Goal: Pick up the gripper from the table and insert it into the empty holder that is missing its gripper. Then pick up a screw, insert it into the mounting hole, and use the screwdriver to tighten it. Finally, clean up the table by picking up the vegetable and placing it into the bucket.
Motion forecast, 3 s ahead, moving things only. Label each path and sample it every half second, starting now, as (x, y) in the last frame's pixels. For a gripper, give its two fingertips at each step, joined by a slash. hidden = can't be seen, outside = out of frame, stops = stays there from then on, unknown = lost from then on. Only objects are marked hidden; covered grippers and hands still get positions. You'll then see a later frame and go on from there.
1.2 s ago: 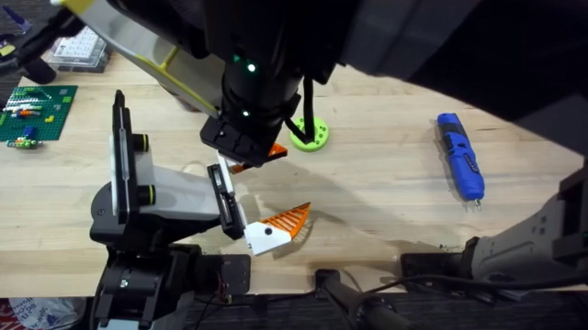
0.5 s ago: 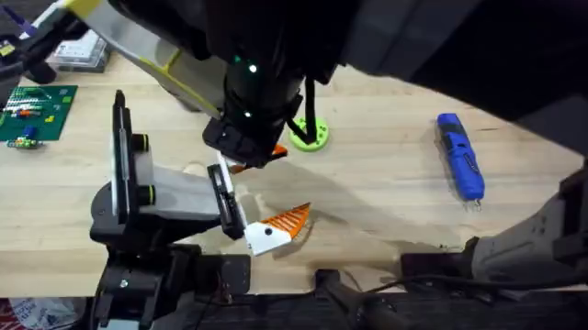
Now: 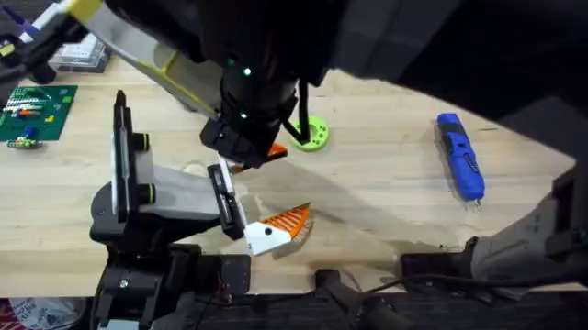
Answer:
orange gripper finger with white base: (252, 156) (252, 156) (252, 156) (252, 156) (253, 159) (257, 167) (261, 175)
left gripper: (310, 203)/(287, 151) (310, 202)/(287, 151) (310, 202)/(287, 151) (310, 201)/(287, 151) (308, 197)/(288, 155) (303, 188)/(292, 164) (299, 179)/(296, 172)
right gripper: (230, 155)/(237, 166) (229, 155)/(236, 167) (228, 156)/(235, 167) (227, 163)/(234, 171) (227, 173)/(234, 177) stops

